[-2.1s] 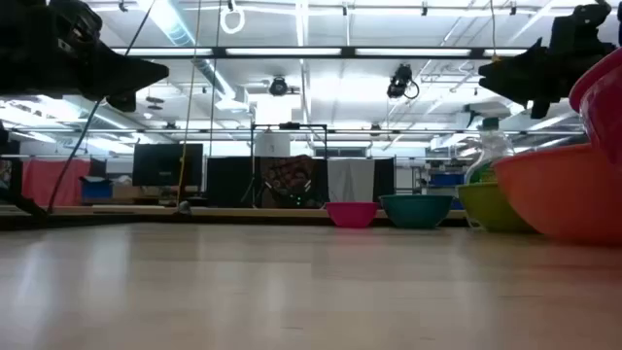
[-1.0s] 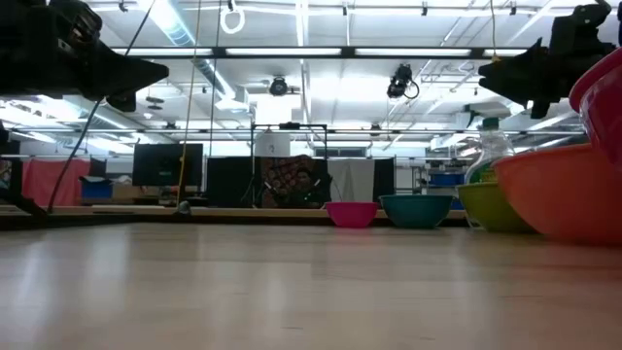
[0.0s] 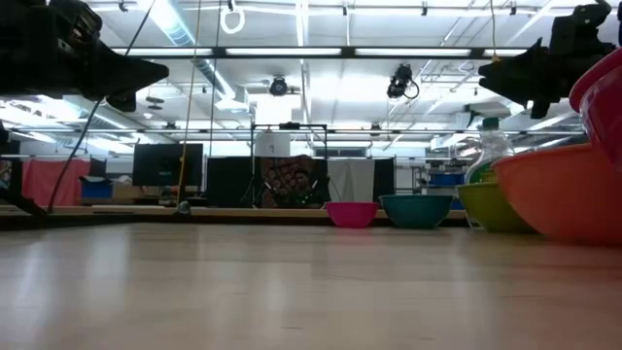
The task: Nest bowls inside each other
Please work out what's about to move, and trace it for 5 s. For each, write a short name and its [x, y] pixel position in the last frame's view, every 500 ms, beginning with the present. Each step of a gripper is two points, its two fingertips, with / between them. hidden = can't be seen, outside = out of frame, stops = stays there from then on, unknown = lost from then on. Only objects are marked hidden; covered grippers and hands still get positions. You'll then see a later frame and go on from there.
orange bowl: [575, 193] [575, 193] [575, 193] [575, 193] [575, 193] [575, 187] [575, 187] [572, 190] [570, 192] [561, 190] [534, 143]
large magenta bowl: [605, 105] [605, 105] [605, 105] [605, 105] [605, 105] [605, 105] [605, 105] [605, 105] [605, 105] [612, 88] [617, 77]
robot's left gripper: [165, 72]/[165, 72] [165, 72]/[165, 72] [161, 36]/[161, 36] [161, 34]/[161, 34] [170, 45]/[170, 45] [182, 65]/[183, 59] stops
robot's right gripper: [478, 72]/[479, 82] [478, 72]/[479, 82] [478, 72]/[479, 82] [492, 31]/[492, 44] [454, 65]/[458, 70] [497, 146]/[483, 145] [443, 83]/[432, 86] [501, 133]/[481, 136] [503, 178]/[482, 181] [489, 188]/[487, 189] [463, 179]/[461, 179]

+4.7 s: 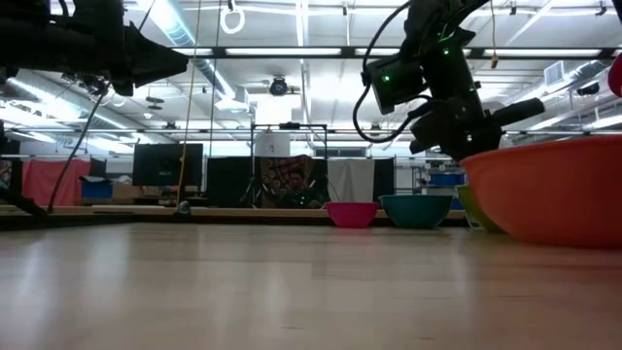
orange bowl: [556, 190] [520, 112] [484, 35] [523, 3] hidden hidden hidden hidden hidden hidden hidden
large magenta bowl: [617, 77] [617, 77] [617, 77] [617, 77] [617, 77] [613, 82] [609, 92] stops
robot's left gripper: [184, 67]/[186, 61] [186, 64]/[186, 59] [186, 64]/[186, 59] [183, 43]/[183, 32] [183, 43]/[183, 33] [184, 43]/[183, 33] [184, 42]/[183, 32] [184, 41]/[183, 31] [185, 46]/[184, 36] [186, 50]/[184, 41] [186, 51]/[184, 42]
robot's right gripper: [485, 190]/[482, 190] [432, 147]/[430, 147] [427, 60]/[425, 62] outside outside outside outside [597, 134]/[586, 132] [526, 182]/[522, 171] [522, 209]/[520, 201] [531, 207]/[531, 207]

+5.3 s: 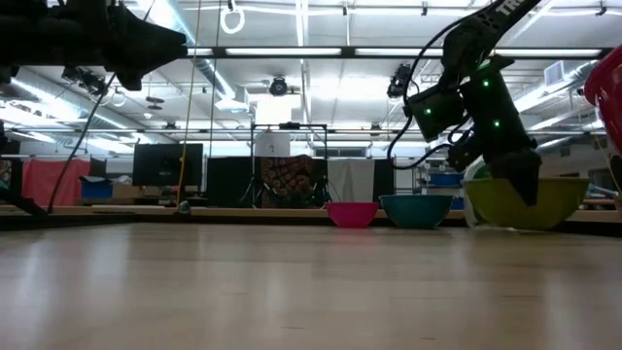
lime green bowl: [526, 202] [525, 184] [544, 83] [593, 34] hidden hidden hidden hidden hidden hidden hidden
robot's left gripper: [185, 50]/[184, 41] [185, 50]/[184, 41] [186, 55]/[185, 46] [185, 63]/[186, 53] [184, 60]/[185, 47] [185, 65]/[186, 52] [186, 65]/[186, 53] [185, 83]/[186, 73] [183, 100]/[183, 92] [182, 105]/[182, 99] [182, 105]/[182, 99]
robot's right gripper: [533, 204]/[533, 204] [535, 187]/[535, 186] [563, 64]/[562, 65] outside outside outside outside [436, 99]/[432, 94] [410, 176]/[411, 167] [429, 201]/[429, 188] [435, 202]/[435, 196]

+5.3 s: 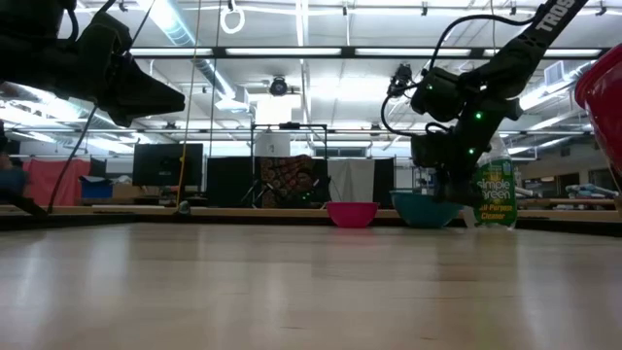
teal bowl: [427, 209] [416, 193] [418, 147] [453, 93] [519, 53] [570, 35] hidden hidden hidden hidden hidden
robot's right gripper: [437, 200]/[437, 200] [425, 187]/[425, 187] [429, 127]/[429, 127] [479, 64]/[479, 64] outside outside outside outside outside outside/[586, 3] [430, 93]/[430, 87]

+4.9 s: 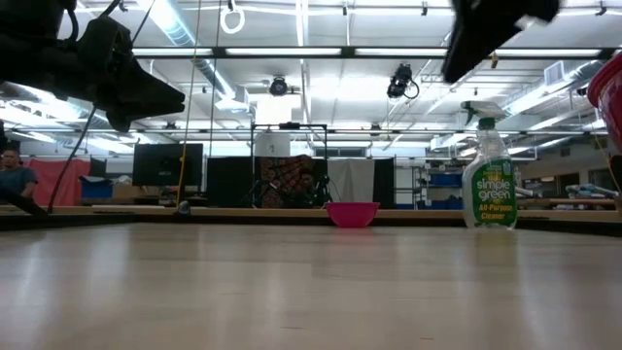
small pink bowl: [352, 214] [352, 214] [352, 214] [352, 214] [352, 214] [352, 214] [352, 214] [352, 214] [353, 209] [357, 187] [361, 165]
robot's left gripper: [182, 106]/[182, 98] [189, 132]/[190, 125] [197, 136]/[197, 132] [194, 140]/[193, 138] [190, 146]/[189, 145] [189, 148]/[187, 147] [189, 148]/[186, 146] [188, 149]/[186, 148] [188, 149]/[185, 148] [184, 154]/[182, 153] [185, 153]/[182, 152]
robot's right gripper: [448, 83]/[446, 76] [363, 110]/[367, 109] [294, 152]/[301, 150] [285, 157]/[293, 155] [310, 178]/[323, 173] [334, 195]/[341, 188] [341, 203]/[345, 196] [349, 209]/[350, 202] [351, 209]/[352, 205] [349, 206]/[349, 206] [340, 181]/[340, 181]

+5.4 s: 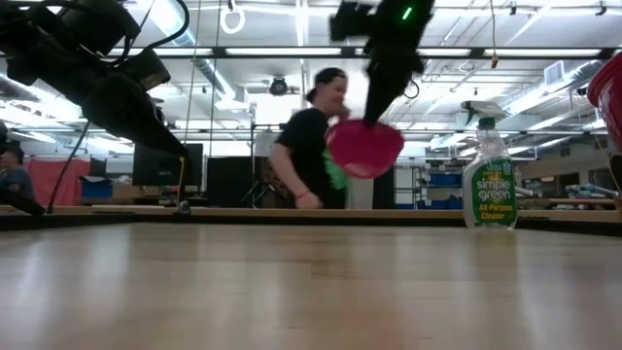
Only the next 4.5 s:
small pink bowl: [364, 148] [498, 78] [605, 21] hidden hidden hidden hidden hidden hidden hidden
robot's left gripper: [186, 152]/[183, 150] [198, 135]/[196, 132] [206, 118]/[206, 114] [208, 115]/[208, 108] [213, 102]/[214, 94] [208, 71]/[204, 60] [180, 64]/[176, 55] [177, 88]/[173, 79] [173, 105]/[170, 96] [171, 99]/[166, 92]
robot's right gripper: [365, 126]/[365, 126] outside outside outside outside outside [493, 32]/[487, 41] [477, 70]/[473, 75] [478, 78]/[475, 82] [473, 86]/[472, 91]

